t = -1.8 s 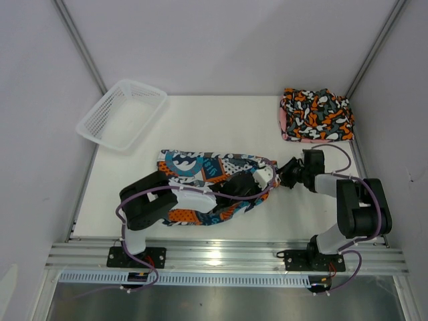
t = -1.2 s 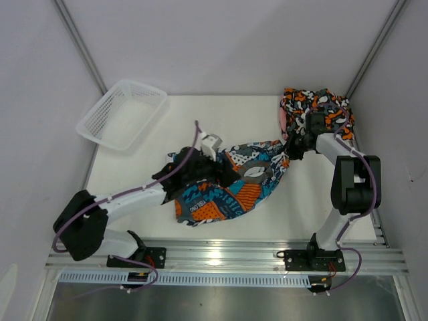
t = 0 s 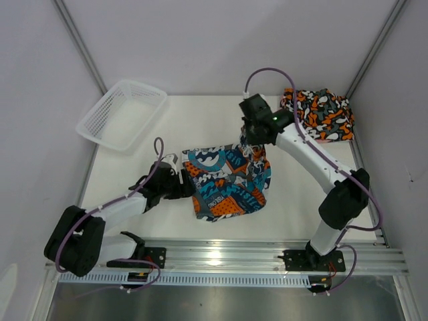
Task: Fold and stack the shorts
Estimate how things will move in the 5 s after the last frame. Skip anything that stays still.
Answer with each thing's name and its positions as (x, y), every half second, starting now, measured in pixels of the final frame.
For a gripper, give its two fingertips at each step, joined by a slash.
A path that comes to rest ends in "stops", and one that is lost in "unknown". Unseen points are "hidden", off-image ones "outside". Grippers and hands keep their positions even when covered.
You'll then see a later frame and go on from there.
blue and orange patterned shorts: (227, 178) (223, 185) (221, 183) (221, 183) (221, 183) (220, 183) (220, 183) (220, 183) (223, 182) (219, 178) (215, 174)
robot's left gripper: (180, 192)/(195, 190) (188, 189)/(196, 188) (191, 191)/(196, 190) (192, 192)/(196, 191) (192, 192)/(195, 191) (192, 192)/(195, 191) (184, 180)/(196, 178) (188, 181)/(200, 178) (196, 173)/(200, 172) (198, 161)/(198, 161) (192, 163)/(192, 163)
robot's right gripper: (255, 141)/(255, 141) (226, 160)/(227, 160) (215, 167)/(215, 167) (211, 169)/(212, 169) (205, 178)/(215, 176) (198, 165)/(213, 165) (224, 165)/(237, 167) (234, 172)/(247, 174) (239, 178)/(251, 180) (241, 178)/(252, 180) (238, 177)/(248, 179)

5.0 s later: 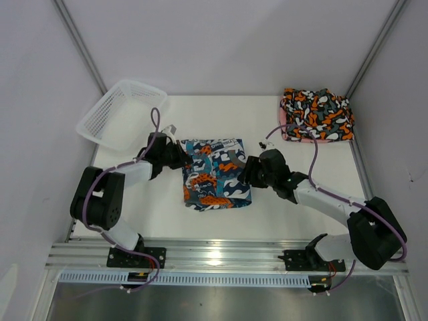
blue and orange patterned shorts: (215, 174) (211, 173) (214, 182) (218, 190) (218, 191) (219, 191) (219, 191) (220, 191) (222, 190) (227, 184) (239, 167)
robot's left gripper: (192, 161)/(192, 161) (186, 162)/(186, 162) (201, 155)/(201, 155) (191, 139)/(208, 140) (171, 183)/(189, 180) (169, 197)/(188, 192) (178, 194)/(196, 190) (182, 192)/(199, 188) (188, 193)/(201, 191) (197, 194)/(197, 194) (221, 155)/(221, 155)
robot's right gripper: (238, 178)/(249, 179) (225, 182)/(227, 182) (202, 211)/(203, 211) (205, 176)/(218, 175) (236, 168)/(255, 166) (241, 171)/(258, 169) (240, 174)/(254, 172) (242, 176)/(246, 176) (243, 177)/(245, 177) (244, 178)/(244, 178) (263, 147)/(263, 147)

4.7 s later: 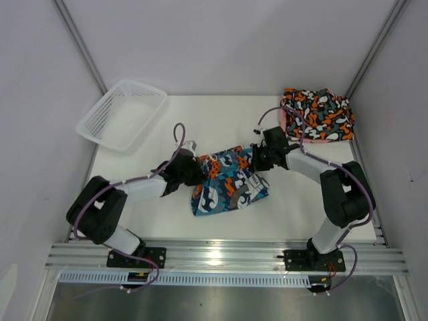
blue and orange patterned shorts: (229, 181) (249, 154) (269, 127) (287, 101) (295, 90) (305, 94) (318, 106) (319, 109) stops
robot's left gripper: (206, 179)/(206, 179) (240, 134)/(240, 134) (263, 113)/(263, 113) (268, 99)/(268, 99) (272, 94)/(272, 94) (279, 92)/(287, 86) (246, 108)/(255, 99) (243, 85)/(254, 78) (204, 89)/(220, 82) (159, 122)/(176, 116) (146, 165)/(165, 161)
robot's right gripper: (250, 169)/(250, 169) (278, 125)/(278, 125) (287, 105)/(287, 105) (302, 93)/(302, 93) (313, 88)/(313, 88) (329, 84)/(329, 84) (343, 106)/(343, 106) (342, 100)/(352, 112) (351, 60)/(374, 72) (328, 115)/(351, 123) (293, 161)/(312, 166)

